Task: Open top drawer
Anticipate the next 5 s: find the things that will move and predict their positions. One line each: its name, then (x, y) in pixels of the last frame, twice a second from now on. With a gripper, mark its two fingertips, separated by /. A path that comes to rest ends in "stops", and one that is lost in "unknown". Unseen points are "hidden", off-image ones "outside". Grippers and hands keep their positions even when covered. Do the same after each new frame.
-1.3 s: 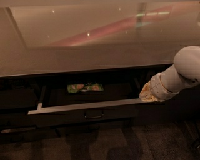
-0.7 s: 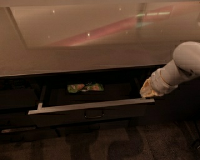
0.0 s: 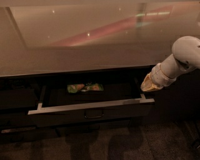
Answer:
dark top drawer: (91, 99) (91, 99) (91, 99) (91, 100) (91, 100) (91, 100) (91, 102) (92, 106) (93, 111) (94, 118) (95, 124)
green chip bag: (85, 83) (85, 83) (85, 83) (85, 84) (85, 84) (85, 85) (85, 86) (85, 90) (85, 97) (86, 105) (86, 114)
robot gripper: (141, 88)/(142, 90) (135, 90)/(137, 93) (125, 98)/(127, 101) (126, 99)/(128, 101) (126, 99)/(128, 101) (127, 99)/(129, 101) (128, 99)/(130, 101) (127, 102)/(130, 105) (128, 110)/(130, 113) (129, 121)/(131, 123) (129, 131)/(132, 133)

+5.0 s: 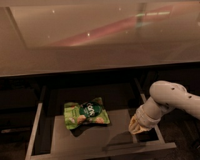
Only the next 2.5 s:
robot gripper: (129, 131)/(132, 133) (129, 124)/(131, 127) (128, 122)/(131, 125) (128, 122)/(131, 125) (128, 122)/(131, 125) (124, 109)/(141, 138)

